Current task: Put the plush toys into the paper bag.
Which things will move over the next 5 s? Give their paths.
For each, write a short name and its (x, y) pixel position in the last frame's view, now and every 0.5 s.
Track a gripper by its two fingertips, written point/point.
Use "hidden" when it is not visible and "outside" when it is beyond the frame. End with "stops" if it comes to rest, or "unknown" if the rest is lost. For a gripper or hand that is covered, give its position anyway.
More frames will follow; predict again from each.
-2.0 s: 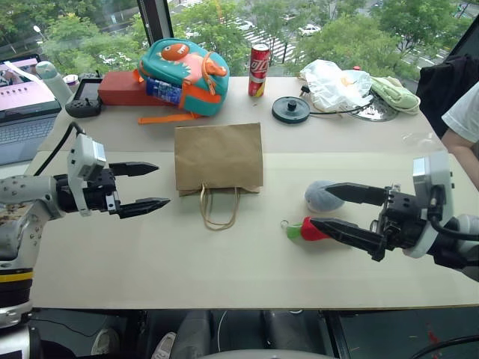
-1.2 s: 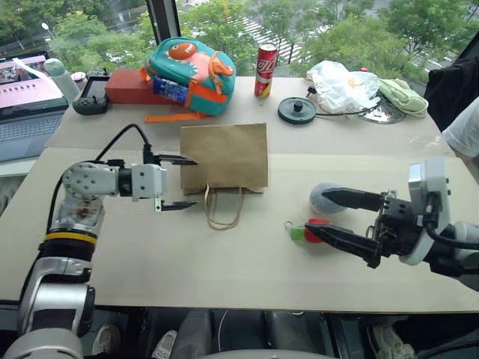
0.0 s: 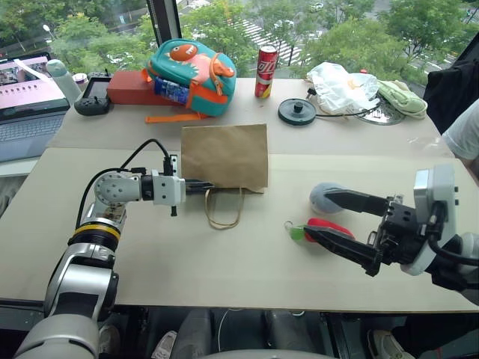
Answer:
brown paper bag: (225, 160) (226, 161) (225, 160) (226, 160) (229, 159) (232, 159) (235, 158) (238, 157) stops
left gripper: (214, 185)/(209, 190) (197, 177)/(194, 196) (209, 178)/(205, 202) (216, 171)/(212, 192) (219, 163)/(217, 176) (223, 154)/(221, 160) (228, 150)/(226, 155) (231, 142)/(231, 147) (235, 134)/(235, 139) (236, 131)/(236, 137) (239, 130)/(238, 135)
right gripper: (323, 194)/(303, 227) (318, 198)/(297, 229) (315, 196)/(293, 229) (308, 193)/(285, 223) (297, 191)/(275, 216) (286, 190)/(264, 209) (270, 185)/(251, 197) (252, 176)/(237, 189) (235, 168)/(223, 182) (236, 179)/(225, 193) (234, 184)/(224, 197)

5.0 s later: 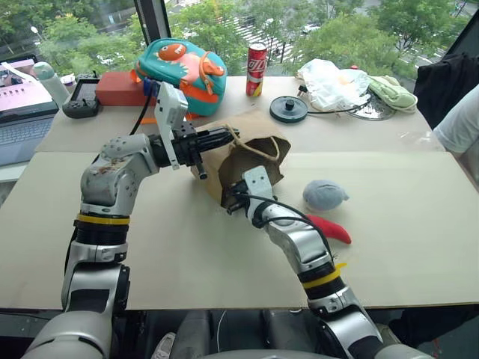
grey round plush toy: (325, 194) (326, 196) hidden (324, 197) (327, 197) (338, 159) (269, 177) (246, 164) (230, 166) stops
right gripper: (234, 184)/(224, 197) (242, 187)/(235, 196) (295, 171)/(288, 173) (319, 183)/(303, 193) (326, 188)/(316, 197) (344, 152)/(334, 158) (275, 170)/(265, 175) (251, 155)/(238, 163) (240, 145)/(225, 158) (297, 176)/(271, 191) (326, 220)/(305, 239)

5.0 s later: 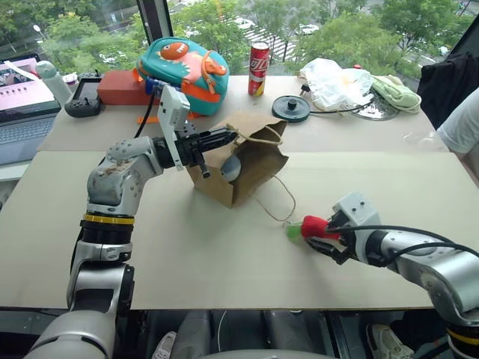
brown paper bag: (238, 158) (238, 158) (236, 158) (238, 156) (229, 153) (230, 153) (229, 154) (229, 154) (231, 154) (235, 160) (236, 166)
red chili pepper plush toy: (320, 230) (315, 218) (290, 177) (257, 156) (245, 152) (241, 160) (240, 162) (241, 161) (243, 160) (248, 160) (247, 164)
left gripper: (238, 131)/(237, 136) (238, 131)/(237, 136) (238, 131)/(237, 136) (239, 129)/(238, 135) (240, 130)/(239, 135) (239, 130)/(238, 135) (239, 130)/(238, 135) (239, 130)/(237, 135) (237, 129)/(235, 134) (231, 124)/(228, 129) (225, 128)/(222, 134)
right gripper: (326, 220)/(305, 239) (318, 214)/(309, 222) (294, 176)/(285, 181) (260, 155)/(252, 162) (251, 137)/(239, 152) (274, 138)/(250, 159) (277, 188)/(254, 200) (272, 187)/(260, 195) (268, 185)/(263, 189) (270, 161)/(266, 165) (260, 158)/(255, 162)

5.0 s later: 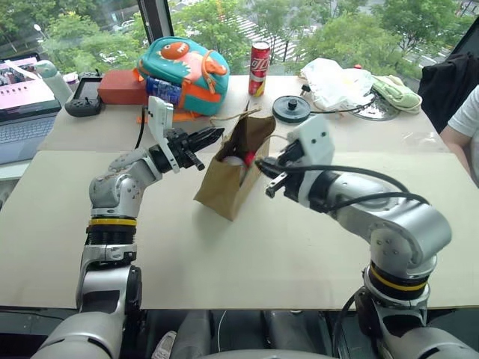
brown paper bag: (236, 166) (234, 166) (233, 166) (235, 166) (233, 166) (235, 166) (235, 166) (236, 166) (242, 164) (241, 163) (245, 153)
left gripper: (225, 128)/(222, 134) (214, 139)/(225, 144) (207, 130)/(216, 135) (183, 166)/(192, 172) (194, 171)/(205, 179) (197, 175)/(212, 189) (201, 174)/(221, 194) (209, 173)/(226, 191) (217, 175)/(222, 180) (219, 170)/(222, 172) (212, 161)/(214, 163)
right gripper: (260, 158)/(255, 162) (263, 155)/(241, 173) (275, 114)/(240, 138) (290, 160)/(284, 169) (264, 197)/(260, 200) (252, 182)/(248, 185) (240, 175)/(236, 178) (237, 174)/(233, 177) (235, 173)/(232, 176) (230, 168)/(226, 171) (291, 162)/(287, 165)

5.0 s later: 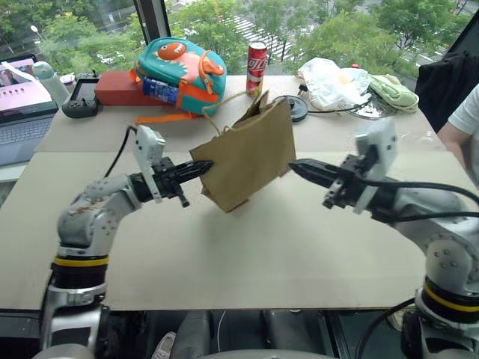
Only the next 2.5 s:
brown paper bag: (245, 153) (239, 200) (236, 212) stops
left gripper: (212, 161)/(214, 163) (197, 188)/(201, 194) (191, 191)/(197, 210) (185, 185)/(192, 219) (175, 177)/(172, 201) (154, 181)/(153, 204)
right gripper: (291, 162)/(287, 165) (318, 174)/(316, 176) (318, 179)/(315, 181) (314, 186)/(312, 188) stops

